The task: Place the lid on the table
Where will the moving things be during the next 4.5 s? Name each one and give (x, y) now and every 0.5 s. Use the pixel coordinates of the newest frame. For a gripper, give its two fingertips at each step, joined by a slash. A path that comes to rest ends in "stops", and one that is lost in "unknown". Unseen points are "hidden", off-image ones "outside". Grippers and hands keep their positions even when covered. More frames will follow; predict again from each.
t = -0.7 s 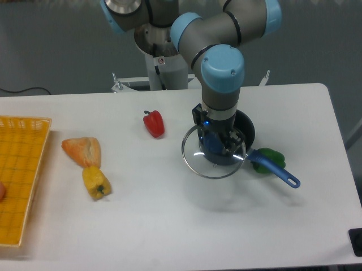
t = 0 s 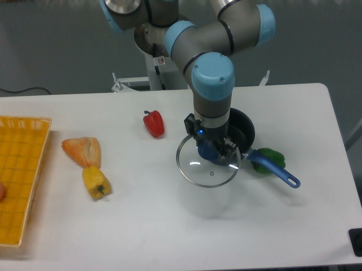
glass lid with blue knob: (208, 159) (203, 169) (196, 178) (188, 185) (182, 188) (180, 189) (180, 191) stops
gripper: (220, 158)/(200, 146) (217, 164)/(196, 153) (209, 176)/(187, 168) (201, 182)/(179, 174) (194, 185)/(174, 177) (191, 187)/(171, 178) (191, 188)/(171, 180) (191, 189)/(170, 179) (198, 190)/(171, 178) (210, 187)/(184, 169)

